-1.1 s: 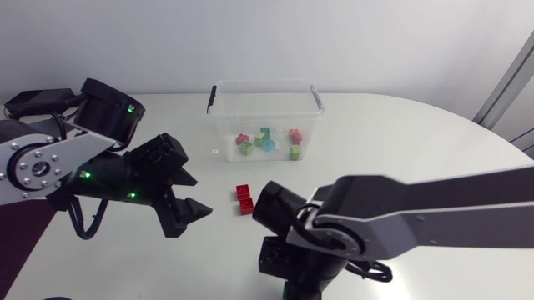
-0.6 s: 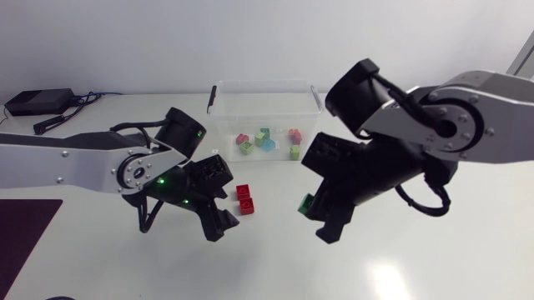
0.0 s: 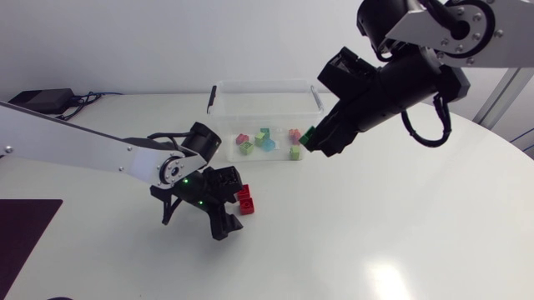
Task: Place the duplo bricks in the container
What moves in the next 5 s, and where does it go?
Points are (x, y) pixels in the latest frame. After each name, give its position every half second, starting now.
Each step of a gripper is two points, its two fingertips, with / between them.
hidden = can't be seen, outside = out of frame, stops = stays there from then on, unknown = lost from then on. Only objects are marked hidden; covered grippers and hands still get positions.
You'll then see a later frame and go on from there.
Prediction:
dark green duplo brick: (309, 138) (305, 114) (297, 96) (286, 87) (281, 138) hidden (282, 133) stops
red duplo brick: (246, 206) (246, 206) (247, 209) (239, 194) (231, 154) (231, 100) (233, 133) (233, 146) stops
red duplo brick: (243, 192) (243, 192) (243, 191) (244, 187) (244, 187) (244, 187) (244, 187) (244, 187) (244, 187) (243, 193) (240, 147)
light green duplo brick: (246, 148) (246, 148) (246, 148) (246, 148) (246, 148) (246, 148) (250, 145) (256, 147) stops
robot's left gripper: (234, 207)/(240, 235) (240, 203)/(246, 230) (248, 208)/(251, 225) (241, 197)/(243, 209) (232, 151)/(236, 162) (231, 104)/(238, 111) (233, 92)/(248, 107) (233, 138)/(244, 168) (239, 178)/(243, 206) (246, 193)/(247, 207) (240, 168)/(241, 179)
robot's right gripper: (308, 149)/(315, 140) (304, 126)/(312, 118) (296, 103)/(304, 98) (285, 94)/(295, 89) (280, 105)/(301, 95) (269, 137)/(291, 118) (285, 179)/(305, 155) (309, 198)/(330, 170) (328, 212)/(348, 181) (333, 209)/(354, 179) (344, 209)/(364, 177)

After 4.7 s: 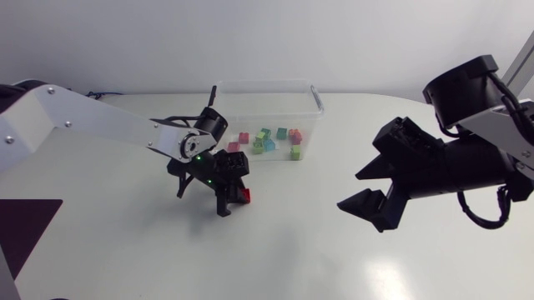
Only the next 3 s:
red duplo brick: (243, 196) (239, 115) (237, 90) (236, 114) (235, 133) stops
robot's left gripper: (244, 197)/(245, 206) (239, 117)/(243, 128) (235, 92)/(242, 100) (212, 64)/(238, 82) (148, 40)/(188, 61) (92, 65)/(141, 87) (62, 108)/(117, 128)
robot's right gripper: (337, 210)/(357, 179) (349, 208)/(371, 175) (359, 208)/(382, 175) (367, 199)/(393, 166) (400, 160)/(442, 134) (421, 153)/(470, 134) (432, 157)/(485, 142)

